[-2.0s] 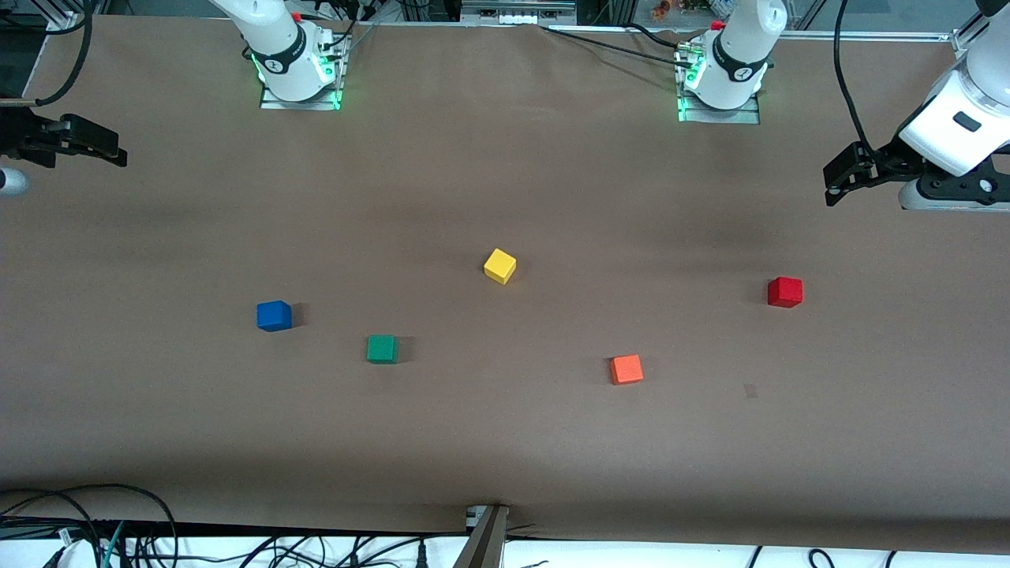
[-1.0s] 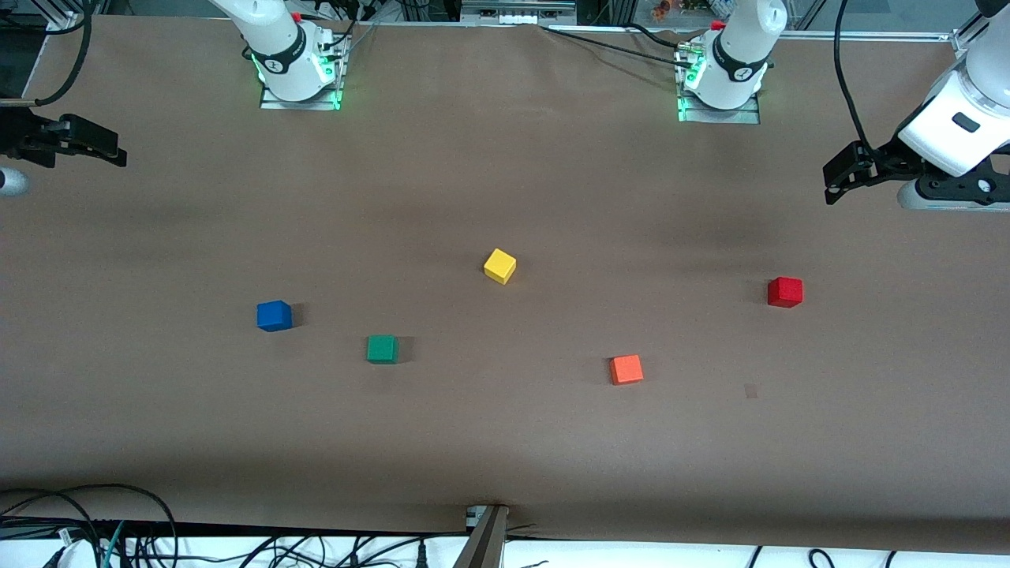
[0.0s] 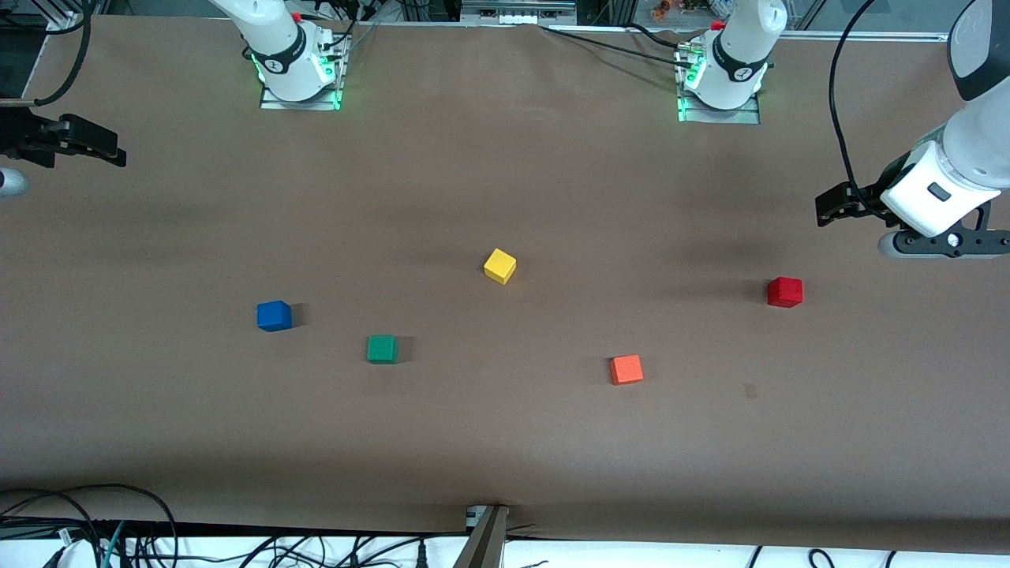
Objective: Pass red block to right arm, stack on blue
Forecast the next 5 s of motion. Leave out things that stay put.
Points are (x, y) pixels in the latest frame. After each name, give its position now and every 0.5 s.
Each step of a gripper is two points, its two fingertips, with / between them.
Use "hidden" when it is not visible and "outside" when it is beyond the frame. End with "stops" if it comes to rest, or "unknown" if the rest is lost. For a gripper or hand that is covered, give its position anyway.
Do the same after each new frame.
red block: (784, 292) (784, 292) (784, 292) (784, 292) (784, 292) (784, 292) (784, 292) (784, 298) (778, 300) (773, 307) (757, 318)
robot's left gripper: (820, 219)/(882, 220) (819, 223)/(878, 227) (782, 254)/(833, 258) (770, 284)/(815, 287) (775, 289)/(819, 293) (768, 290)/(811, 294) (772, 290)/(801, 293) (773, 295)/(798, 298) (761, 295)/(788, 299) (762, 300)/(787, 308) (748, 313)/(771, 325)
robot's right gripper: (56, 162)/(121, 160) (56, 162)/(121, 160) (56, 162)/(121, 160) (63, 167)/(127, 166) (79, 176)/(141, 174) (95, 180)/(155, 177) (111, 187)/(167, 182) (118, 187)/(173, 182) (119, 188)/(174, 182) (133, 190)/(185, 182) (154, 194)/(191, 182)

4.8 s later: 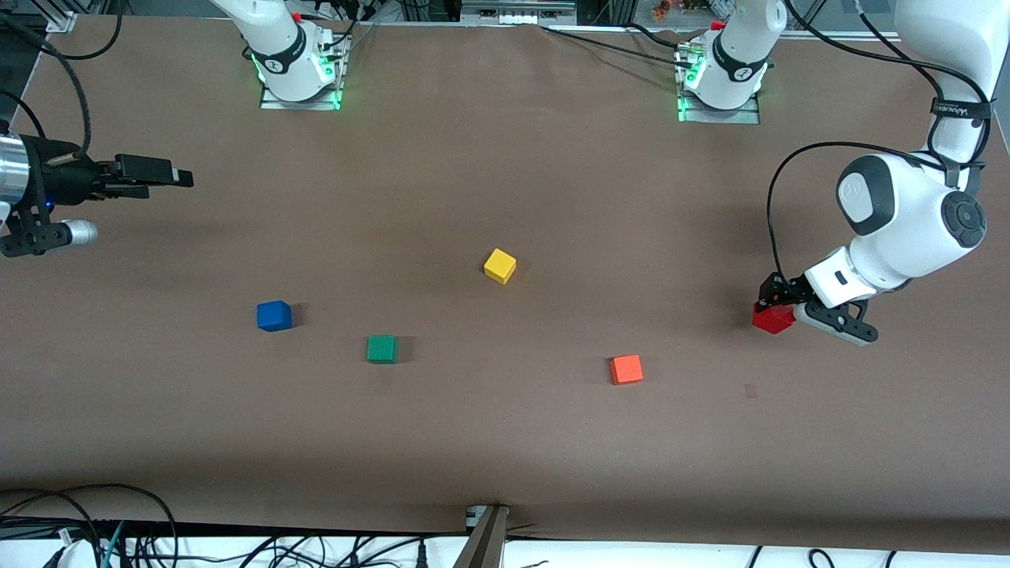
red block: (773, 316) (722, 323) (652, 303) (582, 272) (512, 244) (451, 248) (423, 255) (406, 253) stops
robot's left gripper: (757, 309)/(781, 319) (709, 314)/(730, 328) (640, 299)/(659, 318) (565, 250)/(578, 279) (513, 226)/(519, 260) (441, 233)/(450, 266) (416, 240)/(425, 273) (399, 237)/(410, 270) (400, 241)/(411, 274) (400, 235)/(415, 279) (409, 237)/(430, 293)
robot's right gripper: (150, 191)/(191, 180) (166, 194)/(199, 180) (203, 202)/(228, 187) (260, 221)/(273, 209) (315, 237)/(317, 232) (363, 254)/(359, 257) (391, 257)/(382, 262) (401, 259)/(392, 265) (410, 260)/(405, 264) stops

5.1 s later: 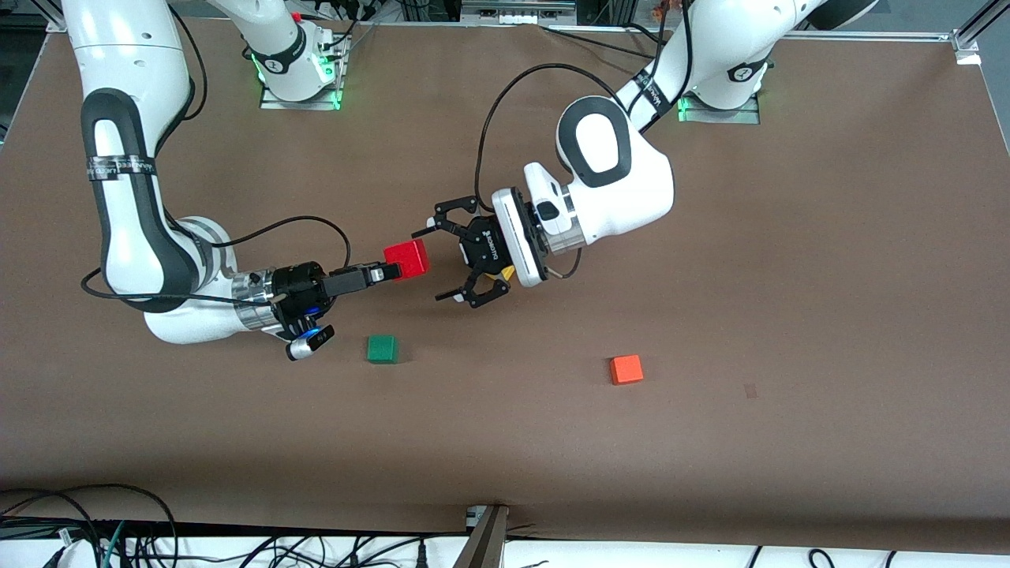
red block: (406, 259) (392, 262) (353, 282) (313, 299) (283, 308) (265, 311) stops
robot's left gripper: (414, 238)/(435, 295) (422, 229)/(444, 284) (439, 242)/(459, 298) (462, 254)/(480, 311) (492, 251)/(505, 308) (495, 231)/(511, 284) (522, 225)/(542, 273) (605, 231)/(630, 277) (716, 253)/(754, 297) (788, 235)/(839, 279) (832, 229)/(899, 258)
robot's right gripper: (409, 263)/(404, 266) (393, 267)/(394, 267) (346, 285)/(359, 281) (298, 310)/(320, 304) (263, 320)/(288, 314) (249, 321)/(274, 314) (244, 323)/(270, 317) (242, 317)/(268, 312) stops

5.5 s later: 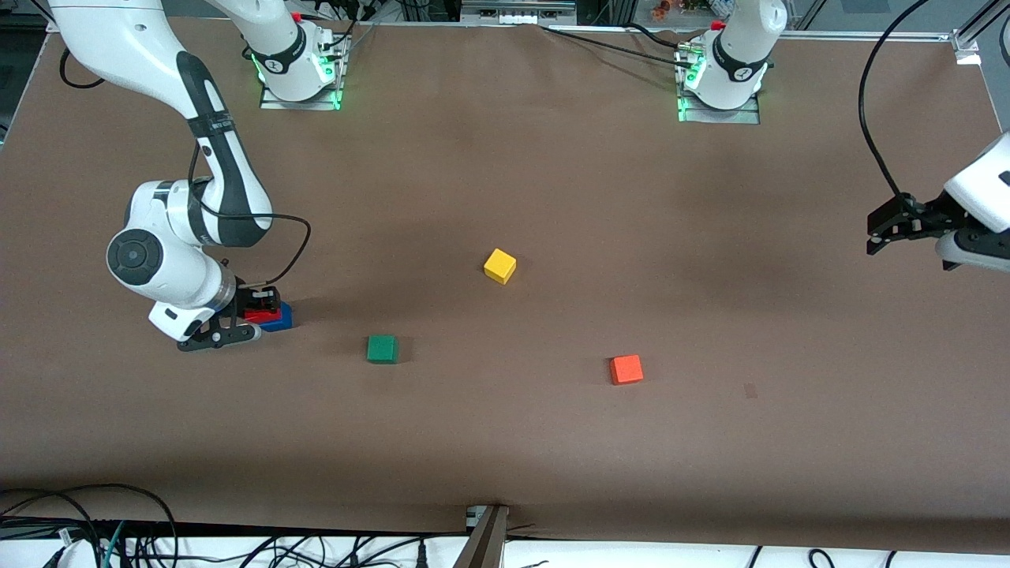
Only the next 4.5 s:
robot's left gripper: (870, 248)/(940, 262) (836, 223)/(906, 235) (834, 223)/(903, 231) (831, 214)/(899, 220) (830, 208)/(897, 215) (822, 206)/(888, 213) stops
robot's right gripper: (245, 315)/(273, 310) (219, 321)/(265, 312) (170, 295)/(225, 286) (136, 255)/(195, 246) (95, 219)/(159, 215) (92, 179)/(155, 177) (44, 140)/(114, 141) (48, 144)/(118, 144) stops

